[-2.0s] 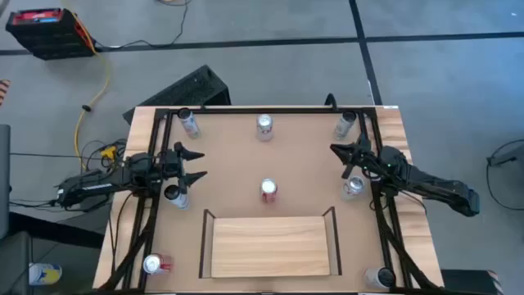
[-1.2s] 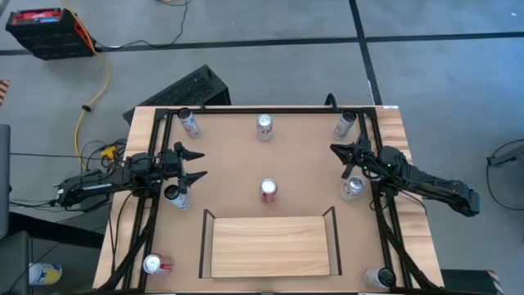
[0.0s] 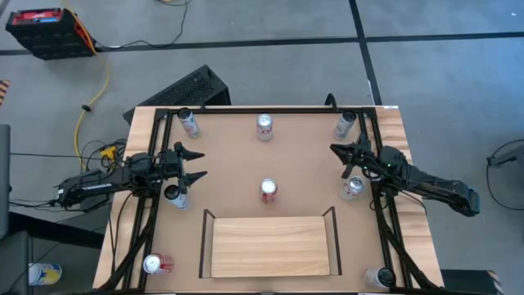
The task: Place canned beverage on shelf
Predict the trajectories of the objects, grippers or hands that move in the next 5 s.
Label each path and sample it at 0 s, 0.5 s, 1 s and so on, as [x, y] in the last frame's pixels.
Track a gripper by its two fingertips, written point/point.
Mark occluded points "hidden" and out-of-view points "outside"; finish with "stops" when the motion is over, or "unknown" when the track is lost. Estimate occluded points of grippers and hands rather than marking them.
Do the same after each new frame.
robot's left gripper: [205, 156]/[207, 173] [205, 156]/[207, 173] [204, 154]/[206, 165] [202, 152]/[200, 165] [198, 142]/[201, 156] [198, 144]/[199, 161] [206, 136]/[211, 154] [213, 119]/[223, 135] [244, 109]/[250, 128] [261, 113]/[265, 132] [267, 105]/[272, 122]
robot's right gripper: [330, 147]/[331, 145] [330, 147]/[331, 145] [330, 147]/[331, 145] [330, 147]/[331, 145] [332, 144]/[332, 142] [338, 145]/[338, 143] [324, 149]/[324, 146] [310, 150]/[311, 147] [306, 156]/[309, 143] [315, 166]/[319, 153] [319, 172]/[321, 159]

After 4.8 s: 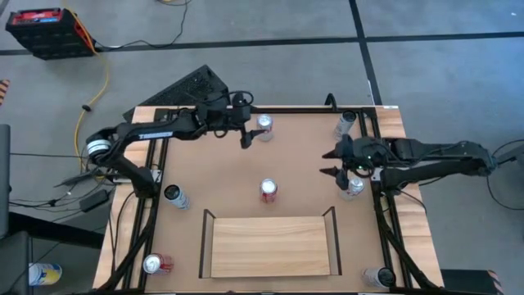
silver soda can: [264, 128] [264, 128] [264, 128] [264, 128] [264, 128] [265, 125] [267, 127] [273, 163] [281, 223] [309, 238] [312, 224]
robot's left gripper: [264, 110]/[268, 128] [266, 107]/[272, 122] [267, 112]/[272, 127] [266, 113]/[271, 128] [265, 114]/[270, 129] [265, 116]/[269, 127] [267, 108]/[270, 123] [271, 153]/[271, 173] [283, 210]/[279, 232] [316, 227]/[313, 248] [316, 216]/[314, 234]

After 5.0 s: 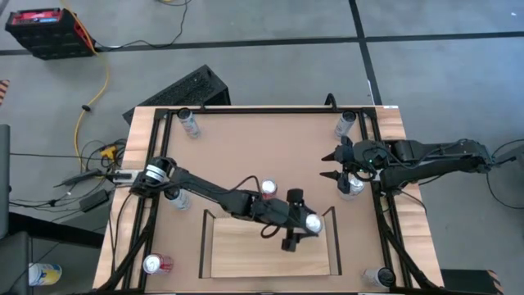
silver soda can: [312, 224] [311, 227] [307, 256] [309, 258] [308, 260] stops
robot's left gripper: [316, 216]/[314, 234] [316, 221]/[313, 239] [313, 247]/[310, 267] [316, 251]/[311, 271] [314, 251]/[309, 270] [315, 249]/[309, 275] [312, 248]/[304, 275] [295, 258]/[287, 277] [290, 268]/[290, 269] [294, 270]/[294, 270] [296, 270]/[296, 270]

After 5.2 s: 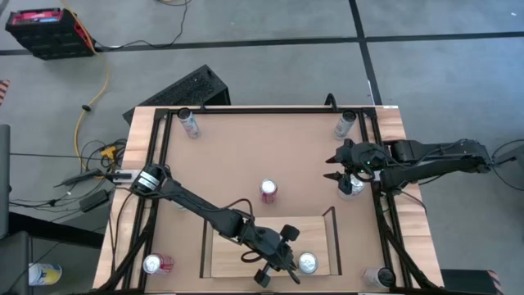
robot's left gripper: [297, 270]/[297, 270] [298, 267]/[298, 267] [298, 270]/[298, 270] [297, 267]/[297, 267] [297, 266]/[297, 266] [299, 264]/[299, 264] [293, 249]/[293, 249] [292, 239]/[292, 239] [289, 204]/[289, 204] [273, 199]/[273, 199] [266, 202]/[266, 202]
robot's right gripper: [323, 175]/[326, 162] [323, 175]/[326, 162] [323, 175]/[326, 162] [324, 176]/[327, 163] [324, 176]/[327, 163] [325, 176]/[328, 163] [351, 175]/[359, 164] [352, 171]/[361, 161] [343, 172]/[350, 161] [338, 176]/[344, 165] [346, 171]/[354, 161]

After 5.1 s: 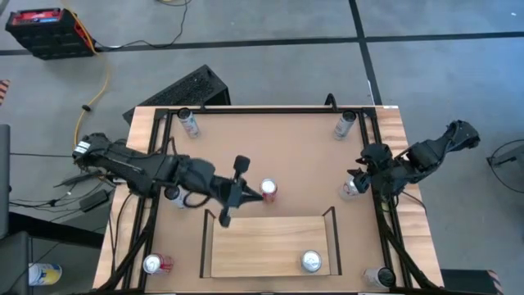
robot's right gripper: [347, 170]/[356, 160] [346, 170]/[357, 161] [349, 174]/[361, 160] [350, 178]/[362, 165] [349, 185]/[362, 172] [351, 186]/[364, 172] [351, 187]/[364, 173] [350, 188]/[362, 174] [350, 188]/[363, 174] [351, 189]/[362, 175] [346, 187]/[354, 174]

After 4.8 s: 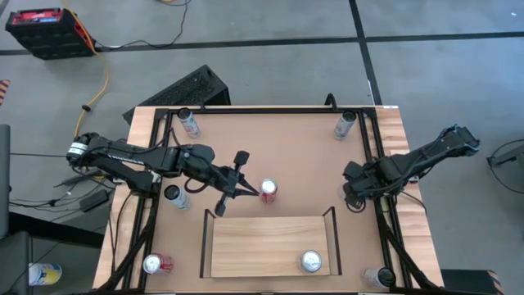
silver soda can: [351, 188] [329, 176] [311, 186] [306, 218] [308, 228] stops
robot's left gripper: [259, 195]/[259, 195] [259, 195]/[259, 195] [258, 195]/[258, 195] [258, 196]/[258, 196] [258, 196]/[258, 196] [258, 196]/[258, 196] [258, 196]/[258, 196] [258, 196]/[258, 196] [258, 196]/[258, 196] [255, 197]/[255, 197] [242, 167]/[242, 167]
robot's right gripper: [350, 190]/[358, 177] [335, 176]/[343, 162] [309, 192]/[311, 174] [310, 224]/[311, 206] [311, 230]/[313, 212] [309, 233]/[311, 215] [310, 237]/[312, 216] [311, 241]/[312, 219] [310, 240]/[310, 216] [332, 222]/[334, 198] [329, 208]/[332, 187]

